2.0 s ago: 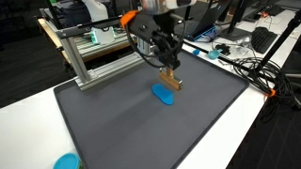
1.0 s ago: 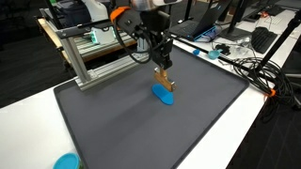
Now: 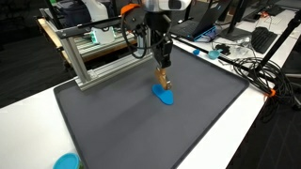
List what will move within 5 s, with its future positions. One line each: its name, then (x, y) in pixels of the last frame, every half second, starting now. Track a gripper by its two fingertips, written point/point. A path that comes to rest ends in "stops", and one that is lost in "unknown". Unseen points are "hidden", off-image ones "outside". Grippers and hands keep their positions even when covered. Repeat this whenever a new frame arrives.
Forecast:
wooden roller: (163, 77) (165, 85) (162, 85) (160, 85) (158, 85) (157, 83) (156, 80) (156, 75) (161, 40) (166, 15) (168, 19)
gripper: (163, 60)/(159, 54) (165, 69)/(161, 63) (161, 71)/(157, 65) (158, 71)/(154, 65) (159, 72)/(154, 65) (158, 72)/(154, 65) (154, 73)/(151, 66) (156, 58)/(152, 52) outside outside outside

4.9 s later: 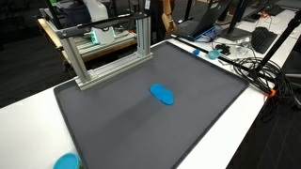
wooden roller: (168, 18) (163, 23) (154, 28) (148, 33) (143, 36) (139, 36) (136, 35) (133, 34) (131, 34) stops
gripper: outside outside outside (144, 11)/(151, 8) (137, 15)/(145, 12) (135, 15)/(142, 13) (132, 15)/(140, 13) (129, 14)/(137, 13) (126, 14)/(134, 13) (124, 13)/(132, 12) (123, 13)/(132, 11)

